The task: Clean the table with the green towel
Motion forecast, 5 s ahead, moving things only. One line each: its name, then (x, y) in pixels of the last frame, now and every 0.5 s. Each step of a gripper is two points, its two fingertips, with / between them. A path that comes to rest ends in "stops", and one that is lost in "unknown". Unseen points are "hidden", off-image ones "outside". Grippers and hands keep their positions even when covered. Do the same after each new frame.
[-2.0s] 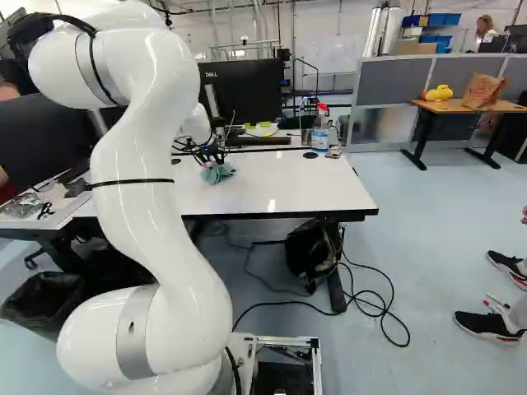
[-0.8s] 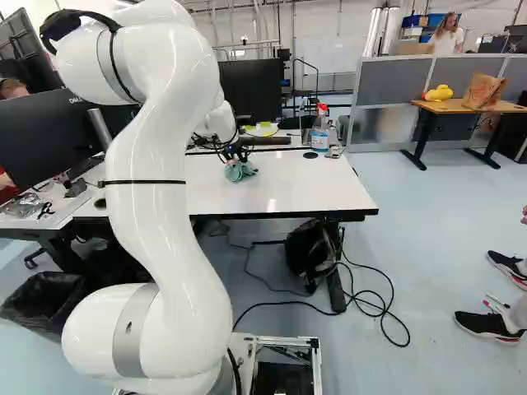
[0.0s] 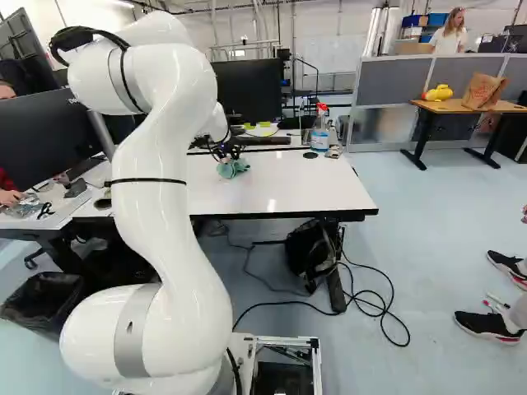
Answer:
green towel: (232, 168) (222, 170) (220, 173) (224, 176) (229, 176) (234, 178) (239, 179) (243, 180) (243, 172) (241, 165) (234, 161)
black robot gripper: (230, 162)/(235, 161) (220, 165)/(225, 164) (217, 168)/(222, 168) (222, 170)/(227, 169) (227, 170)/(232, 169) (232, 171)/(237, 170) (237, 171)/(242, 171) (241, 171)/(246, 170) (241, 163)/(246, 162) (238, 157)/(243, 156) (231, 154)/(236, 153)

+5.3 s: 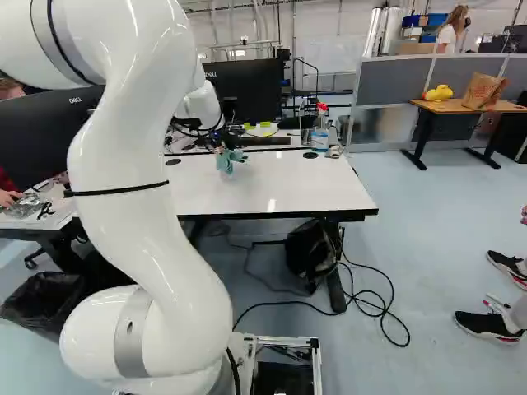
green towel: (229, 160) (219, 158) (211, 156) (210, 159) (212, 165) (212, 168) (211, 169) (212, 170) (219, 170) (225, 170) (230, 167)
black robot gripper: (226, 152)/(231, 151) (217, 151)/(221, 150) (208, 149)/(213, 148) (208, 153)/(213, 152) (209, 159)/(214, 158) (211, 162)/(216, 161) (209, 163)/(214, 162) (210, 164)/(215, 163) (216, 164)/(221, 163) (222, 164)/(227, 163) (228, 162)/(233, 161)

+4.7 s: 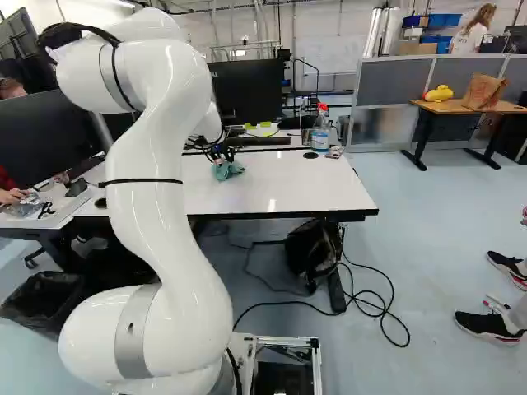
green towel: (227, 170) (231, 166) (226, 165) (217, 166) (210, 169) (211, 173) (220, 172) (230, 170) (226, 171) (222, 172) (218, 174)
black robot gripper: (225, 164)/(230, 163) (229, 161)/(234, 160) (224, 160)/(229, 159) (215, 161)/(220, 160) (208, 164)/(213, 163) (208, 167)/(213, 166) (218, 166)/(222, 165) (228, 165)/(233, 164) (224, 165)/(229, 164) (220, 165)/(225, 164) (216, 165)/(221, 165)

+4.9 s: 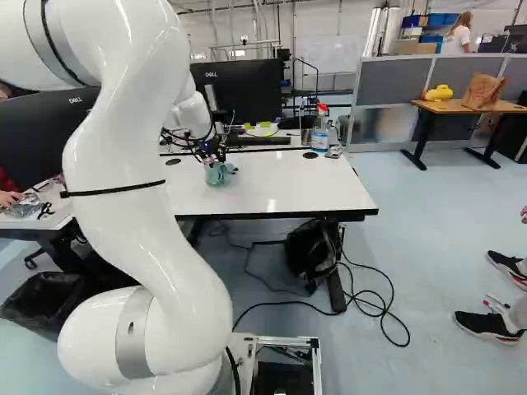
green towel: (218, 173) (218, 177) (218, 178) (218, 175) (219, 170) (225, 172) (235, 175) (243, 179) (248, 185) (253, 192) (255, 195)
black robot gripper: (217, 165)/(221, 164) (216, 168)/(221, 167) (216, 169)/(221, 168) (216, 166)/(220, 165) (217, 161)/(222, 160) (223, 163)/(228, 162) (233, 165)/(238, 164) (240, 167)/(247, 166) (240, 169)/(255, 169) (240, 171)/(262, 171) (225, 166)/(268, 170)

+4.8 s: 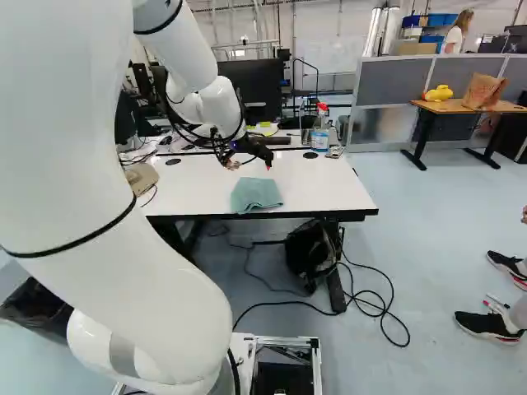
black robot gripper: (226, 166)/(268, 170) (225, 166)/(268, 170) (221, 166)/(265, 170) (216, 169)/(259, 171) (214, 170)/(259, 173) (215, 171)/(259, 174) (218, 174)/(261, 176) (221, 178)/(263, 179) (223, 181)/(264, 183) (224, 186)/(264, 187) (223, 190)/(264, 190)

